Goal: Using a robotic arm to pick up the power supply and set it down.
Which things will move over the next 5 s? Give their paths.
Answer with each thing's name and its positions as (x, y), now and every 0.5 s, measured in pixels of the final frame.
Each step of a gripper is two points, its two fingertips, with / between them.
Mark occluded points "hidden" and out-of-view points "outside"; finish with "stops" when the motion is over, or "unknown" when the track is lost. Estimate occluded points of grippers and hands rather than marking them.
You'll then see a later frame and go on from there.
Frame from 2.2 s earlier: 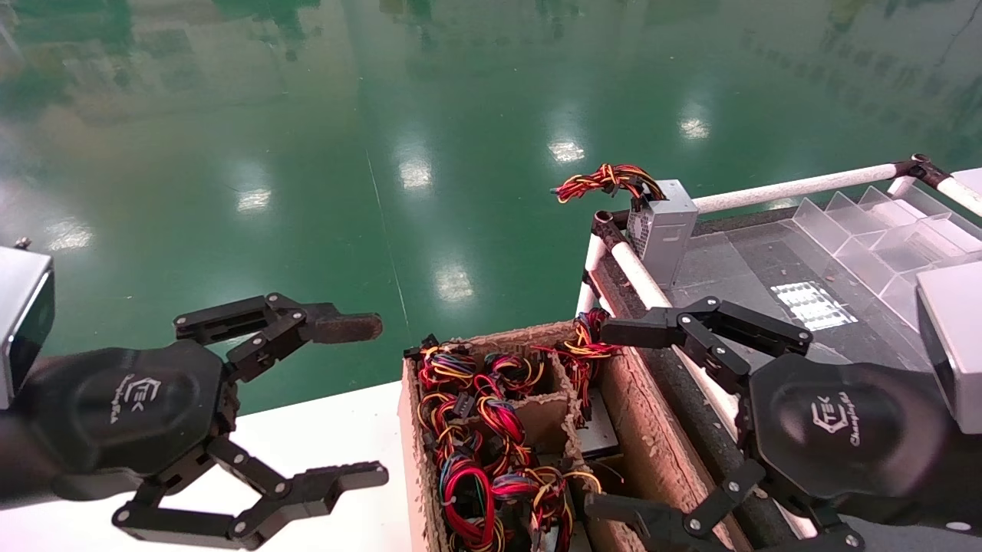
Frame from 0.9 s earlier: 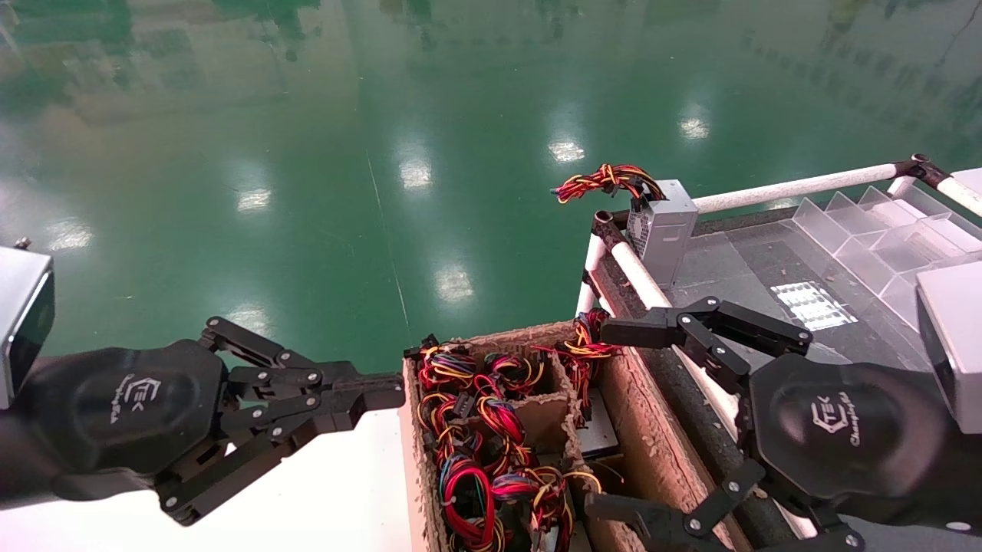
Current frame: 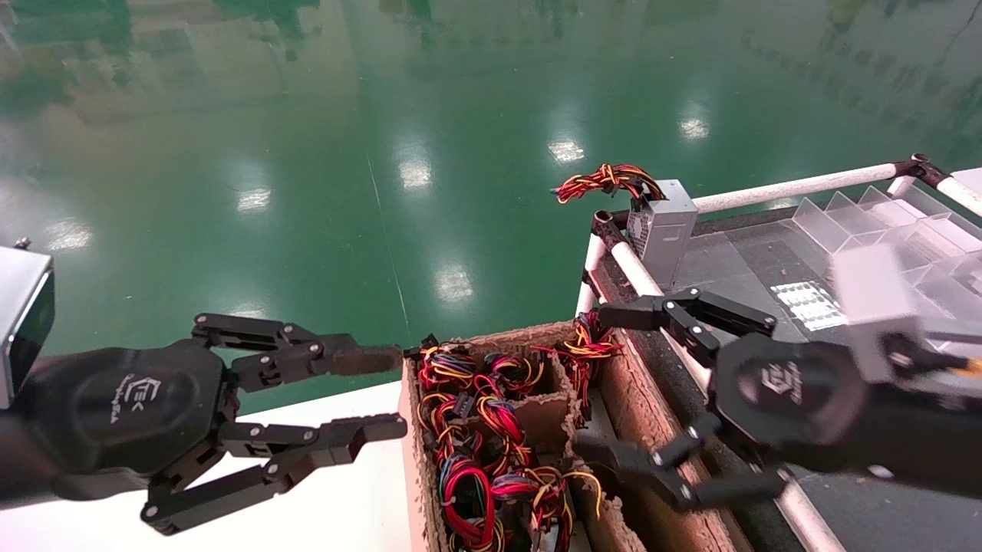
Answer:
gray power supply with cables: (591, 417) (591, 417) (591, 417) (591, 417) (591, 417) (590, 412) (593, 383) (608, 320) (653, 253) (741, 239) (738, 246)
robot's left gripper: (405, 411)/(404, 373) (394, 449)/(393, 343) (378, 477)/(380, 324) (373, 485)/(375, 320) stops
robot's right gripper: (581, 436)/(600, 337) (584, 382)/(610, 320) (580, 366)/(608, 312) (573, 351)/(598, 311) (575, 342)/(588, 322) (581, 330)/(586, 323) (592, 277)/(596, 271) (629, 168)/(634, 163) (704, 74)/(709, 70) (783, 85)/(788, 81) (770, 111)/(775, 107)

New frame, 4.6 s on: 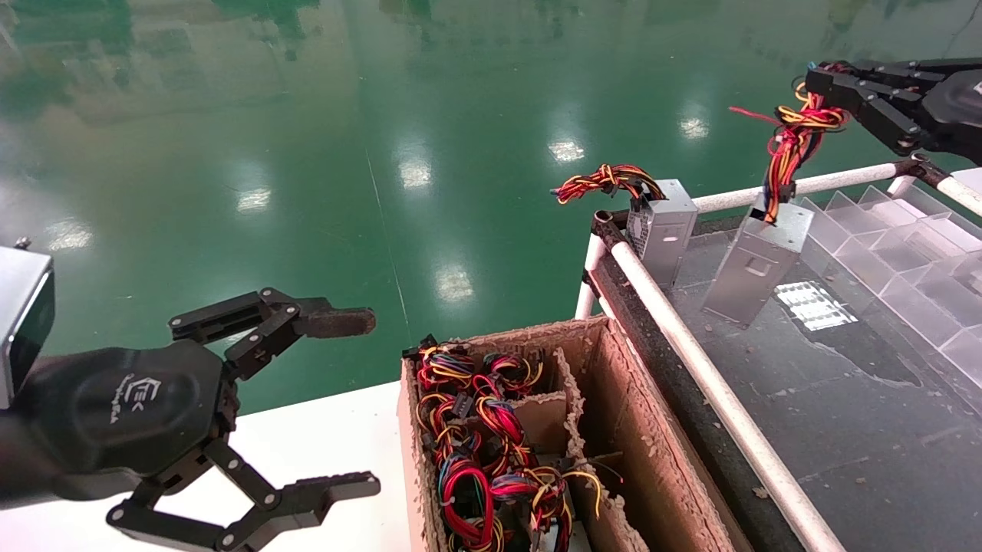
gray power supply with cables: (761, 247) (732, 246) (714, 238) (709, 222) (702, 211) stops
robot's right gripper: (789, 91)/(794, 87) (761, 113)/(766, 108) (732, 104)/(737, 99) (707, 93)/(711, 88) (697, 83)/(702, 79) (696, 81)/(701, 78) (694, 91)/(700, 86) (698, 97)/(716, 84) (690, 78)/(729, 56) (686, 81)/(737, 50) (666, 124)/(714, 80)

